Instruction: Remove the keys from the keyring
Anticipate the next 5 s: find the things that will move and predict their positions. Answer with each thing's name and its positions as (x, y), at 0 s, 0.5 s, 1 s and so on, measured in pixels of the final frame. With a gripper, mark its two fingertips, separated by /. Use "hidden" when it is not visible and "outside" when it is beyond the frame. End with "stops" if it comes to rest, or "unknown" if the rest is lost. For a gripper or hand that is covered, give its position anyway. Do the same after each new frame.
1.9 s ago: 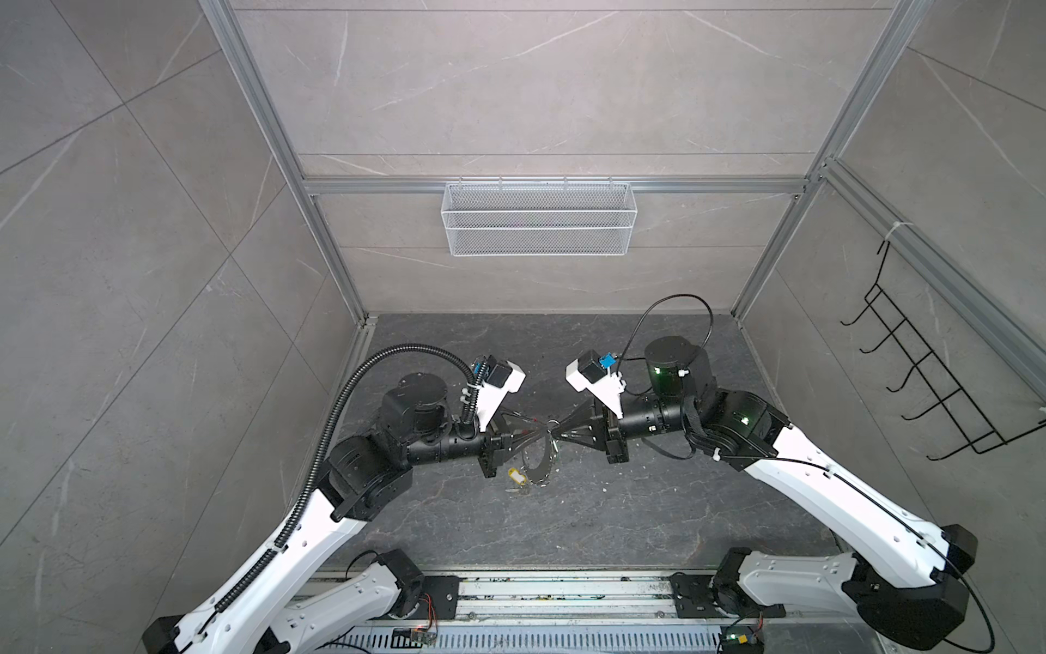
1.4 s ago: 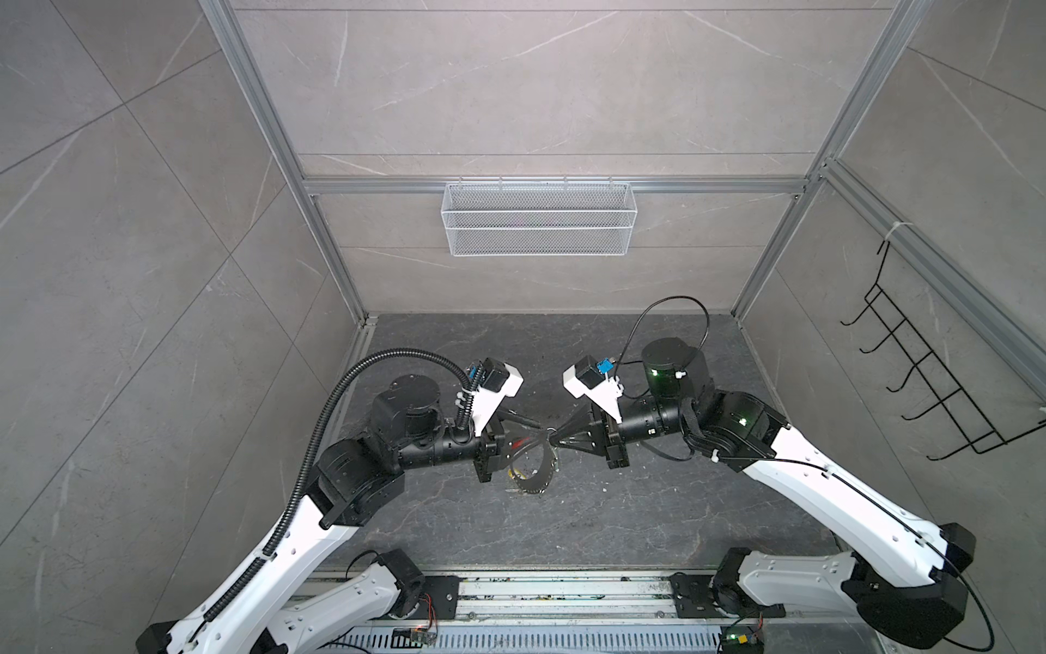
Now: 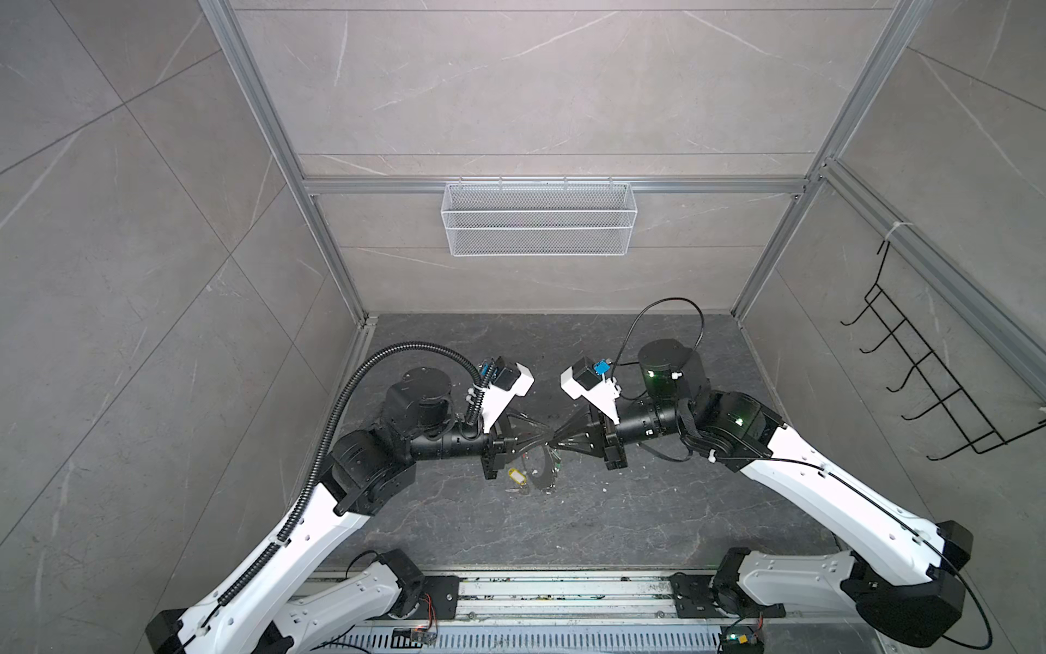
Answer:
large metal keyring with red grip: (539, 463) (534, 460) (536, 458) (537, 453) (536, 450) (540, 451) (548, 458) (554, 463) (557, 464) (556, 469) (544, 496)
key with green tag: (554, 466) (549, 464) (550, 460) (550, 454) (545, 452) (548, 452) (551, 454) (552, 454) (552, 453) (547, 474) (522, 546)
left gripper: (552, 430)/(551, 435) (548, 429)/(547, 432) (545, 424)/(545, 429) (545, 417)/(545, 424) (540, 412)/(541, 421) (540, 414)/(541, 424) (547, 424)/(549, 436) (553, 431)/(556, 442) (560, 433)/(560, 441) (560, 433)/(560, 438) (537, 422)/(540, 432)
right gripper: (547, 438)/(549, 445) (566, 417)/(563, 435) (564, 412)/(560, 433) (552, 413)/(550, 428) (545, 417)/(545, 426) (545, 422)/(545, 427) (557, 427)/(557, 432) (564, 431)/(564, 436) (564, 432)/(565, 437) (567, 428)/(566, 436) (574, 413)/(566, 430)

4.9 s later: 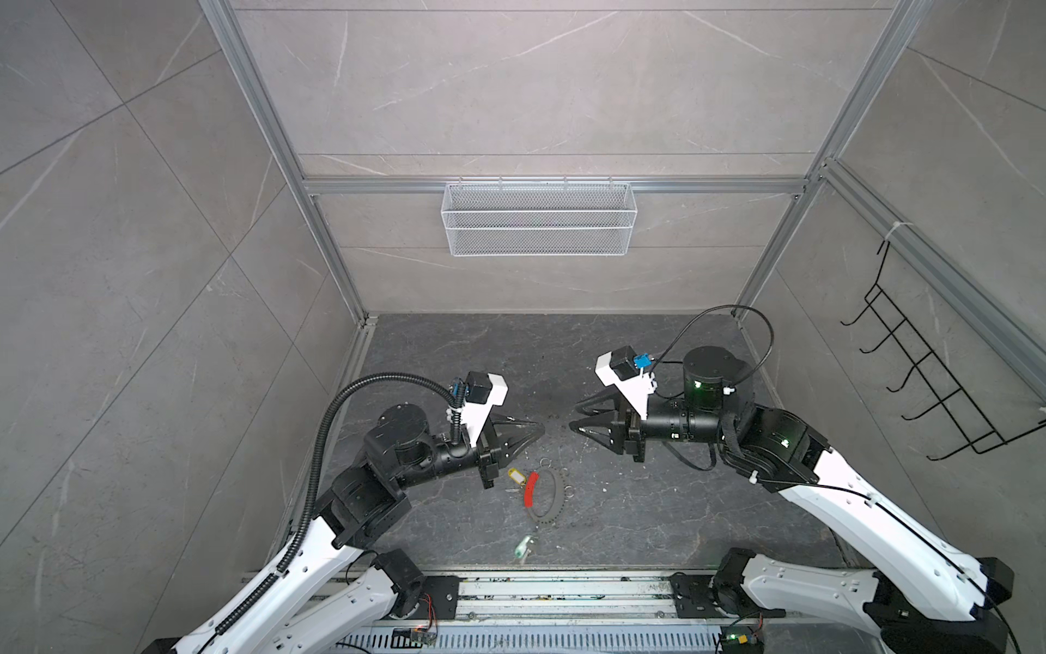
large metal keyring with red grip: (544, 495) (543, 500) (543, 504) hidden hidden hidden hidden hidden hidden (546, 468) (539, 459)
key with green tag: (523, 548) (519, 540) (517, 536) (516, 537) (515, 538) (515, 536) (515, 533) (522, 520) (536, 485) (535, 452) (538, 435)
left gripper: (543, 425)/(543, 430) (512, 410)/(529, 441) (488, 409)/(508, 456) (467, 416)/(486, 467) (446, 420)/(468, 470) (435, 420)/(460, 469) (435, 420)/(461, 469) (444, 418)/(467, 465) (473, 418)/(492, 451) (500, 430)/(513, 439) (517, 436)/(529, 447)
right gripper: (577, 407)/(569, 425) (561, 435)/(554, 451) (537, 498)/(533, 512) (524, 533)/(522, 544) (520, 533)/(521, 541) (518, 533)/(520, 540) (518, 533)/(520, 539) (525, 522)/(526, 527) (537, 482)/(538, 487) (535, 443)/(537, 448) (544, 423)/(546, 426)

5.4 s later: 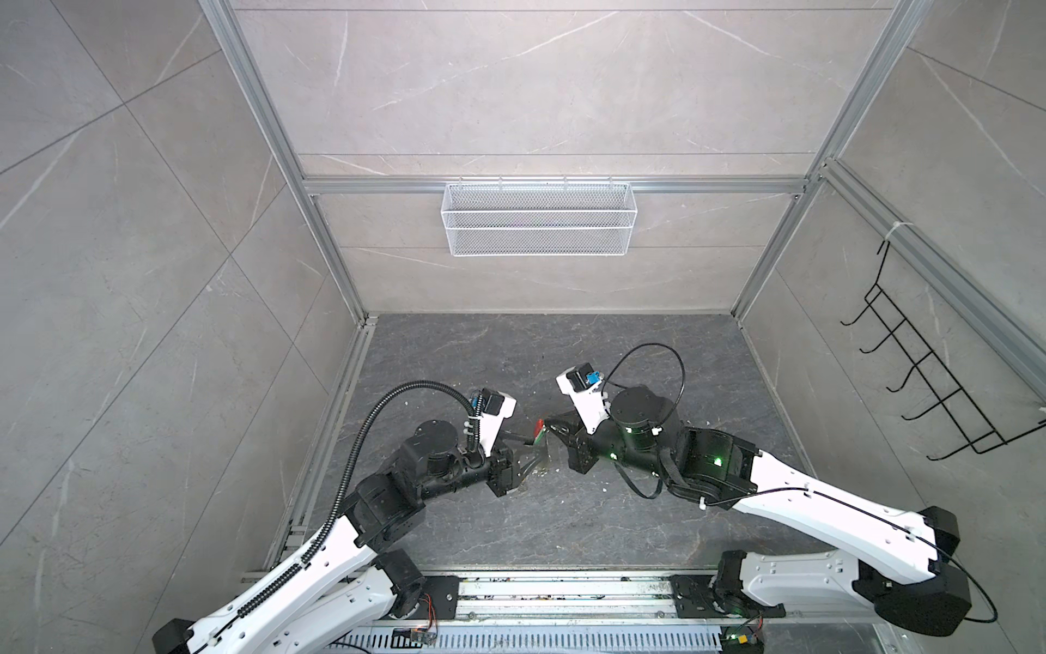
left gripper: (533, 441)/(539, 456) (536, 440)/(542, 452) (539, 439)/(545, 448) (538, 435)/(545, 441) (522, 430)/(535, 440) (511, 433)/(530, 447) (522, 441)/(538, 451) (526, 445)/(540, 455) (535, 447)/(547, 457) (536, 441)/(547, 452) (534, 436)/(543, 446)

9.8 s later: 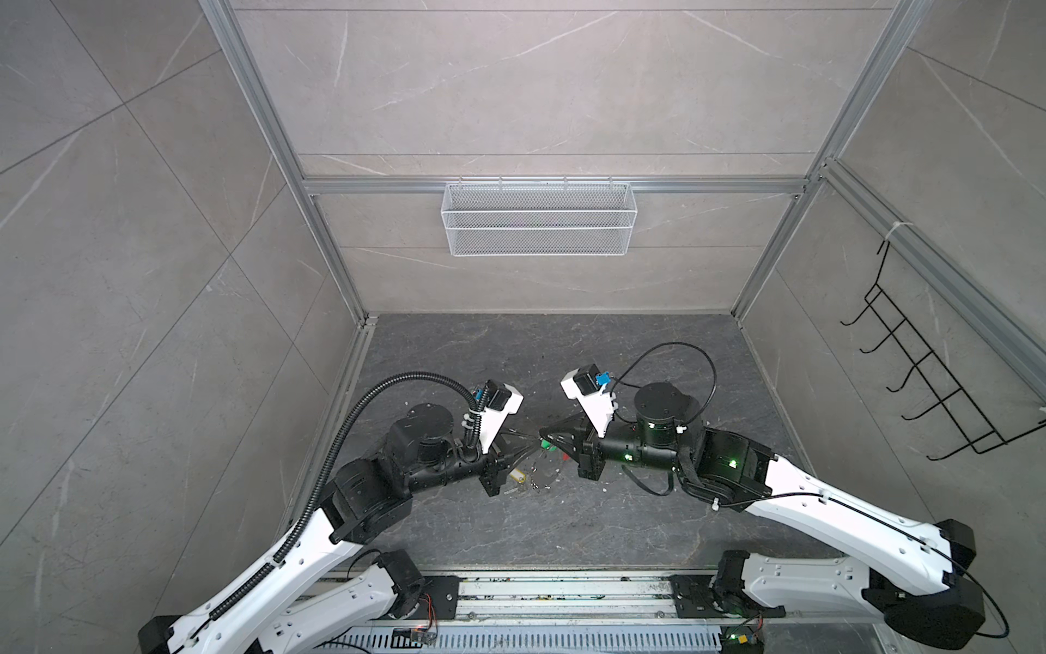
large metal keyring with red grip: (551, 463) (547, 456) (545, 453) (543, 450) (541, 446) (537, 443) (534, 444) (540, 446) stops
key with green tag: (546, 445) (541, 438) (539, 431) (537, 424) (534, 417) (535, 421) (537, 429) (540, 439) (544, 444) stops
left gripper: (536, 440)/(541, 445) (531, 435)/(534, 440) (528, 431)/(532, 435) (526, 426)/(529, 431) (523, 422)/(526, 427) (524, 421)/(528, 426) (522, 421)/(529, 430) (533, 432)/(541, 440) (534, 435)/(543, 445) (539, 434)/(548, 444) (544, 435)/(552, 445)

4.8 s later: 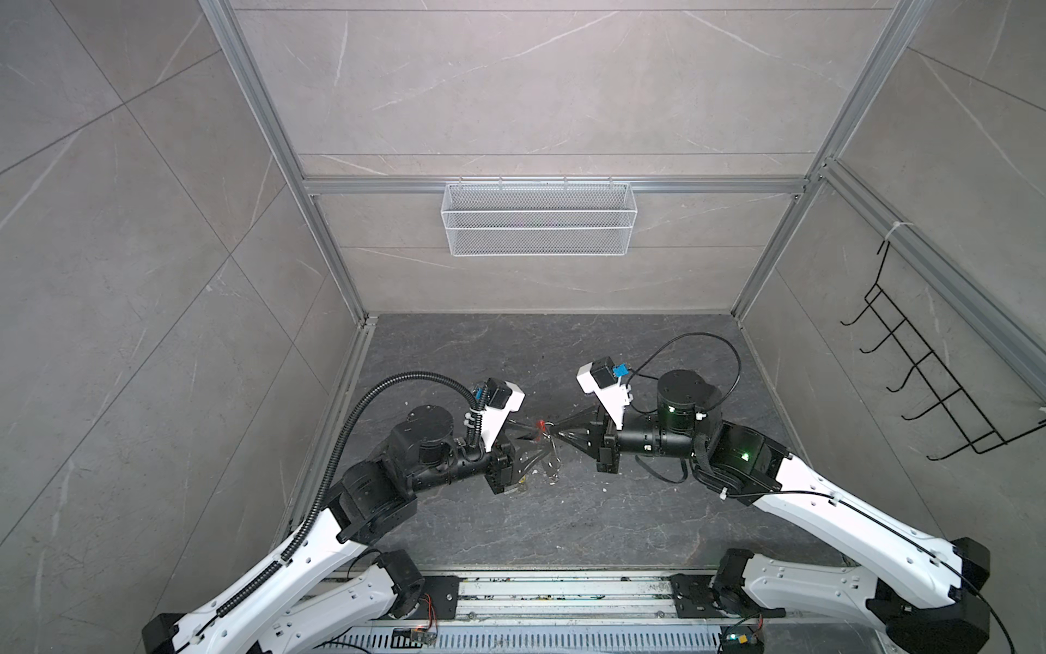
left gripper: (541, 435)/(551, 448) (547, 435)/(554, 442) (541, 436)/(545, 441) (523, 432)/(535, 440) (518, 418)/(528, 428) (537, 405)/(539, 416) (545, 410)/(547, 417) (540, 418)/(540, 421) (539, 426)/(539, 429) stops

